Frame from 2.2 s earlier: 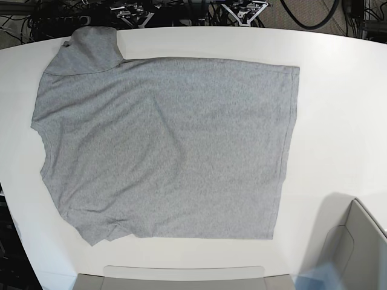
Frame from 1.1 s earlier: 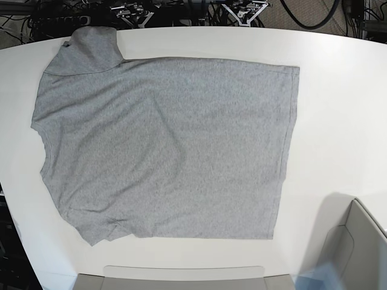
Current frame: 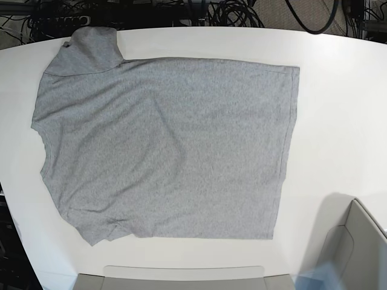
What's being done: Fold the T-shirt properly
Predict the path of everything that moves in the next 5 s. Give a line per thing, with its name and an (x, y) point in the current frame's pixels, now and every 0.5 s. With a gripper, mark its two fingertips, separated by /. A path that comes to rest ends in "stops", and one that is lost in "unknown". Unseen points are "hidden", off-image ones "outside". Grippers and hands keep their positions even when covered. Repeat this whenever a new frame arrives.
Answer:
robot's left gripper: (249, 3)/(249, 3) (260, 8)/(257, 8) (270, 22)/(262, 21) (270, 20)/(261, 19) (270, 21)/(261, 20) (270, 21)/(261, 20) (274, 29)/(265, 29) (288, 57)/(275, 59) (294, 63)/(287, 68) (287, 70)/(282, 74) (280, 75)/(280, 75)
robot's right gripper: outside outside (92, 12)/(81, 11) (57, 28)/(46, 25) (62, 43)/(52, 40) (75, 53)/(65, 49) (95, 46)/(85, 43) (95, 45)/(84, 43) (94, 45)/(84, 43) (95, 45)/(84, 43) (88, 38)/(88, 38)

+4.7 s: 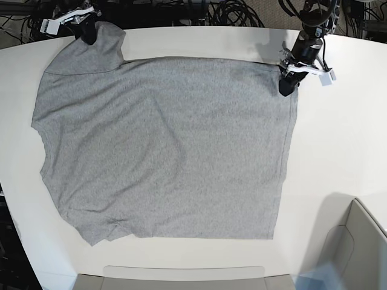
grey T-shirt: (162, 143) (164, 137) (170, 139) (174, 146) (174, 156) (175, 161) (175, 163) stops
robot's left gripper: (283, 77)/(278, 80) (286, 63)/(286, 63) (294, 67)/(293, 68) (300, 88)/(300, 88) (304, 119)/(303, 120) (308, 126)/(307, 126) (300, 136)/(300, 136) (293, 137)/(287, 144) (304, 118)/(299, 125) (304, 109)/(297, 116) (292, 107)/(283, 113)
robot's right gripper: (91, 43)/(85, 42) (82, 37)/(81, 37) (71, 51)/(70, 51) (69, 93)/(68, 93) (79, 128)/(78, 128) (81, 151)/(80, 151) (76, 164)/(75, 164) (78, 167)/(62, 168) (57, 148)/(40, 148) (56, 122)/(40, 121) (64, 116)/(49, 115)

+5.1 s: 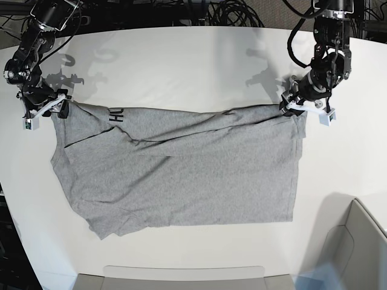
grey T-shirt: (174, 165) (173, 162) (175, 153) (182, 138) (187, 123) (185, 114) (184, 113) (184, 113) (184, 113) (185, 112) (187, 109)
robot's left gripper: (289, 106)/(280, 111) (279, 107)/(279, 108) (289, 94)/(289, 94) (300, 66)/(299, 66) (302, 46)/(301, 47) (303, 39)/(299, 41) (305, 41)/(295, 44) (305, 73)/(295, 77) (285, 122)/(275, 126) (282, 117)/(272, 121) (282, 109)/(273, 114)
robot's right gripper: (65, 116)/(50, 114) (53, 114)/(50, 114) (52, 107)/(50, 107) (61, 83)/(59, 83) (62, 69)/(60, 69) (60, 64)/(53, 65) (55, 75)/(41, 76) (42, 119)/(27, 119) (71, 172)/(58, 175) (104, 155)/(93, 160) (88, 136)/(76, 141)

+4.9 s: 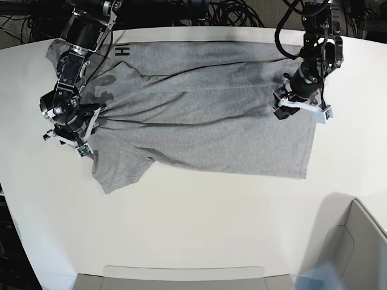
grey T-shirt: (187, 109) (187, 109) (187, 109) (188, 109) (188, 109) (188, 109) (187, 109) (187, 109) (184, 111) (183, 105) (182, 100)
robot's left gripper: (282, 109)/(273, 114) (282, 110)/(273, 114) (282, 110)/(273, 114) (283, 120)/(274, 125) (303, 160)/(293, 166) (309, 160)/(297, 159) (294, 167)/(283, 165) (284, 166)/(282, 166) (286, 163)/(286, 163) (291, 150)/(291, 150) (303, 136)/(302, 135)
robot's right gripper: (89, 133)/(77, 139) (88, 176)/(74, 181) (98, 179)/(82, 183) (114, 171)/(99, 174) (117, 169)/(102, 173) (117, 168)/(102, 172) (116, 168)/(101, 172) (108, 171)/(106, 171) (100, 195)/(99, 195) (97, 182)/(96, 182) (90, 164)/(89, 165)

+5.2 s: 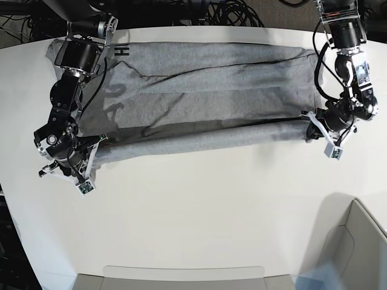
grey T-shirt: (181, 97) (182, 95) (182, 89) (182, 83) (183, 83) (183, 82) (183, 82) (183, 82) (182, 83) (180, 84) (202, 94)
robot's left gripper: (306, 134)/(305, 133) (315, 134)/(314, 134) (317, 113)/(316, 112) (307, 91)/(306, 91) (306, 77)/(305, 77) (312, 82)/(302, 77) (326, 85)/(309, 77) (326, 78)/(309, 71) (308, 73)/(293, 66) (288, 70)/(285, 69) (330, 80)/(328, 81)
robot's right gripper: (82, 167)/(81, 167) (79, 160)/(78, 161) (67, 143)/(66, 143) (65, 121)/(64, 122) (66, 112)/(65, 113) (70, 107)/(60, 110) stops

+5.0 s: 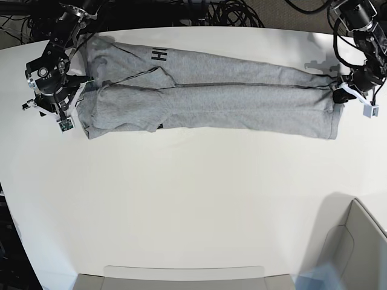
grey T-shirt: (202, 94) (215, 89) (215, 86) (202, 86) (195, 86) (192, 86) stops
robot's left gripper: (330, 80)/(328, 81) (351, 75)/(348, 75) (349, 89)/(346, 88) (297, 82)/(294, 81) (255, 81)/(252, 80) (238, 78)/(236, 76) (235, 70)/(223, 61) (245, 79)/(244, 79) (253, 81)/(252, 81) (240, 97)/(239, 97) (210, 100)/(209, 100)
robot's right gripper: (71, 106)/(57, 111) (71, 107)/(57, 111) (72, 108)/(58, 113) (74, 108)/(61, 112) (74, 109)/(61, 113) (74, 110)/(61, 114) (74, 109)/(61, 114) (77, 106)/(64, 110) (77, 106)/(64, 110) (77, 105)/(63, 110) (74, 118)/(60, 122)

